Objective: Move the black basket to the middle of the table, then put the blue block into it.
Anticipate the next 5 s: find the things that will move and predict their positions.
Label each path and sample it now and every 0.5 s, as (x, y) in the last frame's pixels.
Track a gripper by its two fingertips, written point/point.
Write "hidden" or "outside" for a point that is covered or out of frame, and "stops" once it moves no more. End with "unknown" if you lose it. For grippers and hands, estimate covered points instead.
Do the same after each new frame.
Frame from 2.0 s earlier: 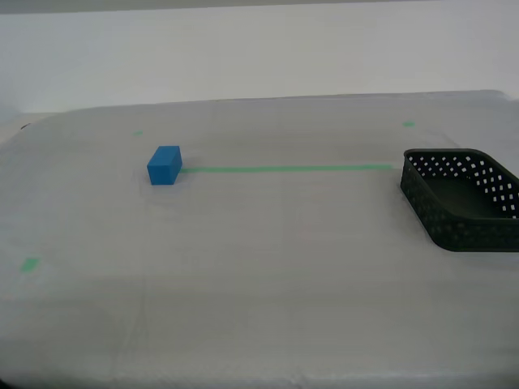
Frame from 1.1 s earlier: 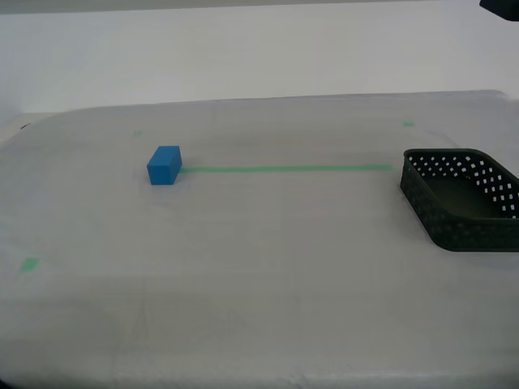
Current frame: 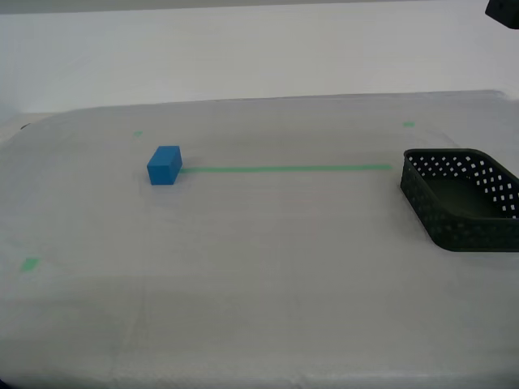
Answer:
right gripper: outside (513, 84)/(517, 83) (512, 84)/(517, 84) (511, 85)/(517, 84) (509, 95)/(517, 94) (502, 125)/(517, 124) (492, 156)/(517, 155) (485, 171)/(517, 171) (479, 185)/(517, 185) (470, 192)/(517, 192) (473, 193)/(514, 193)

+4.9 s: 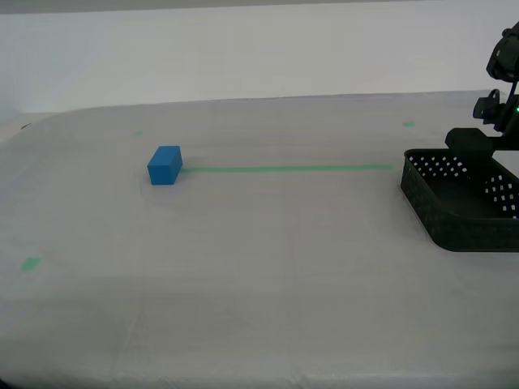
black perforated basket: (470, 201) (470, 201) (468, 200) (464, 195) (464, 179) (469, 153) (464, 117) (445, 63) (415, 48) (362, 55) (321, 80)
right gripper: (471, 193)/(516, 193) (482, 194)/(503, 194) (488, 194)/(492, 194) (487, 188)/(491, 188) (491, 171)/(495, 171) (499, 147)/(503, 148) (495, 114)/(499, 115) (475, 64)/(479, 65) (443, 46)/(447, 47) (391, 55)/(395, 56) (350, 78)/(354, 79)

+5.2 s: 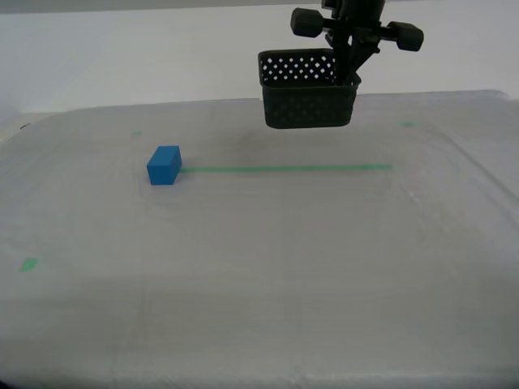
black perforated basket: (308, 88) (296, 109) (285, 130) (283, 143) (284, 150) (284, 155) stops
right gripper: (337, 86)/(341, 87) (325, 107)/(329, 107) (316, 127)/(319, 128) (313, 139)/(316, 140) (313, 145)/(316, 146) (311, 146)/(320, 147) (303, 145)/(327, 149) (296, 144)/(333, 149) (297, 131)/(340, 134) (303, 107)/(349, 108) (321, 83)/(369, 81)

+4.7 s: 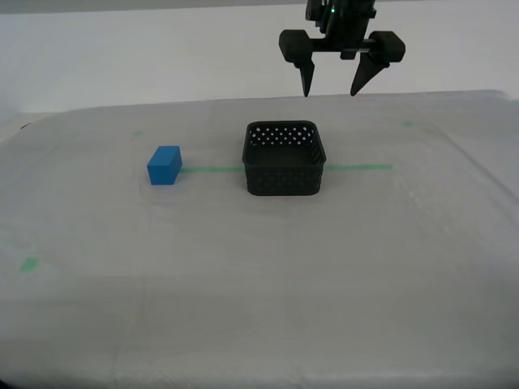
right gripper: (306, 96)/(353, 96) (334, 71)/(383, 69) (388, 64)/(442, 62) (450, 73)/(511, 70) (457, 88)/(517, 87) stops

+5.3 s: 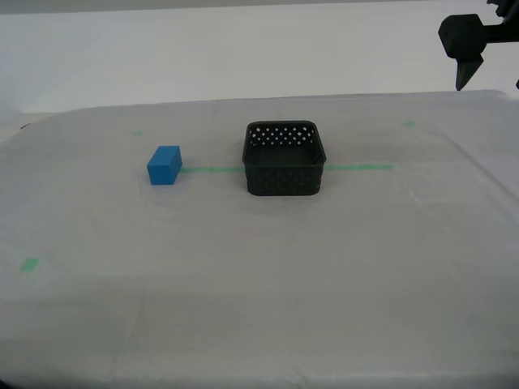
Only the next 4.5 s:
left gripper: outside outside outside outside (0, 29)/(62, 19) (23, 39)/(88, 30) (62, 49)/(122, 42) (103, 70)/(157, 65) (125, 95)/(176, 91) (137, 124)/(186, 121)

